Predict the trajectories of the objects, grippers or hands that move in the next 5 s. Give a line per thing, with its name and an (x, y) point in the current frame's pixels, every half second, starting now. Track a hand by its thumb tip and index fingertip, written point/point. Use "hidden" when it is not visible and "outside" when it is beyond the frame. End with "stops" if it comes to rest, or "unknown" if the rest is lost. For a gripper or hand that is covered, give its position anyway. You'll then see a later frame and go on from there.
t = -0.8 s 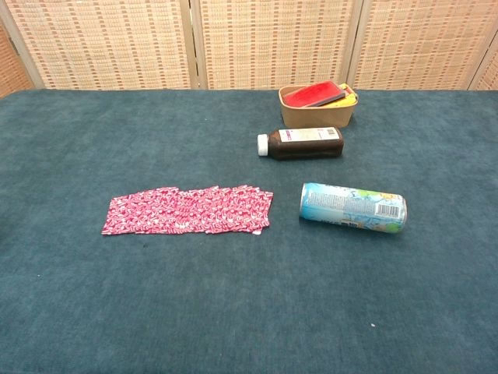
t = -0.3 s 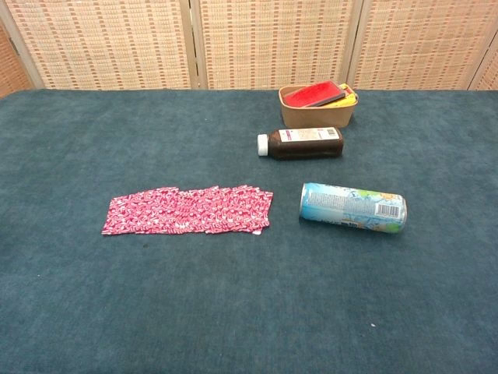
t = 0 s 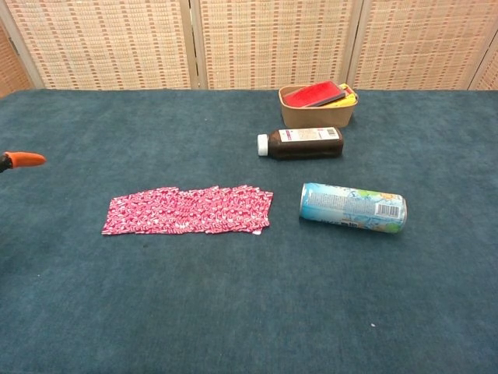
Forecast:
pink patterned playing card: (124, 215) (124, 215) (124, 215) (125, 215) (101, 207) (67, 201) (48, 199) stops
pink patterned playing card: (134, 214) (134, 214) (134, 214) (134, 214) (134, 214) (134, 214) (134, 214) (134, 214) (134, 214) (131, 209) (130, 196)
left robot hand: (0, 178)/(46, 161) (63, 199)/(117, 182) (70, 210)/(121, 196) (70, 221)/(122, 205) (46, 221)/(99, 204) (18, 213)/(68, 196) (26, 209)/(77, 193) (70, 221)/(125, 206) (85, 230)/(138, 217) (86, 227)/(138, 211) (89, 216)/(137, 199)

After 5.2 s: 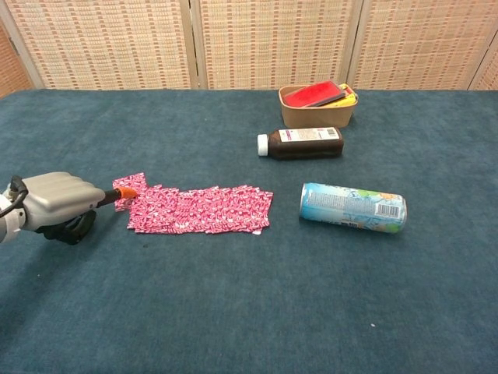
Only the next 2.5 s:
pink patterned playing card: (131, 192) (120, 180) (119, 179) (117, 176) (108, 171) (102, 169)
left robot hand: (91, 211)/(138, 195) (79, 187)/(117, 174) (83, 186)/(120, 175) (83, 185)/(120, 174) (76, 180)/(110, 170) (71, 147)/(108, 135)

